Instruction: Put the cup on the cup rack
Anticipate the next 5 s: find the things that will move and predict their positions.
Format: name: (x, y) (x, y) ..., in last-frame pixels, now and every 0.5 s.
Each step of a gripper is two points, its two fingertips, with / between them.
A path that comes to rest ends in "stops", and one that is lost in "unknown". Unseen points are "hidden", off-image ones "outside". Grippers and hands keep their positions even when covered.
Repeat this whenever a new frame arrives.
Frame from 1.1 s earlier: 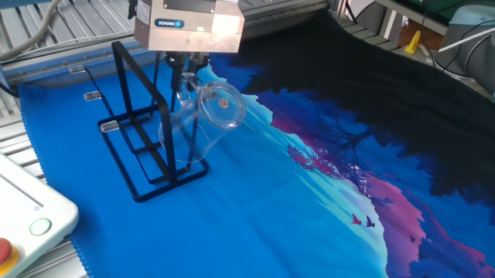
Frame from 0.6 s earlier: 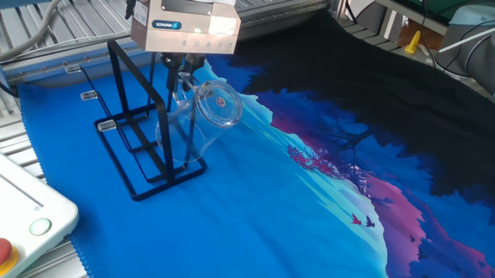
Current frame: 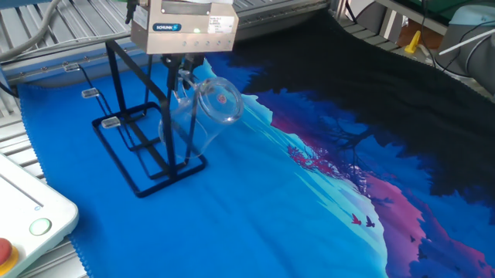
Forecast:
black metal cup rack: (143, 121) (141, 116) (137, 117) (133, 118) stops
robot gripper: (172, 88)/(185, 87) (156, 80)/(190, 76) (155, 75)/(193, 68) (154, 69)/(197, 58) (153, 67)/(200, 54) (154, 73)/(203, 60) (160, 77)/(209, 64) (184, 87)/(233, 75) (219, 93)/(260, 91) (242, 110)/(264, 115) (238, 127)/(249, 132)

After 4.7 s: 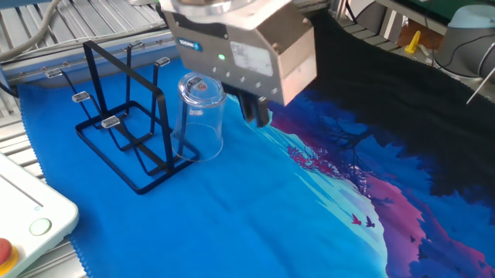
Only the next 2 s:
robot gripper: (249, 121)/(261, 127) (231, 131)/(240, 135) (219, 136)/(226, 139) stops

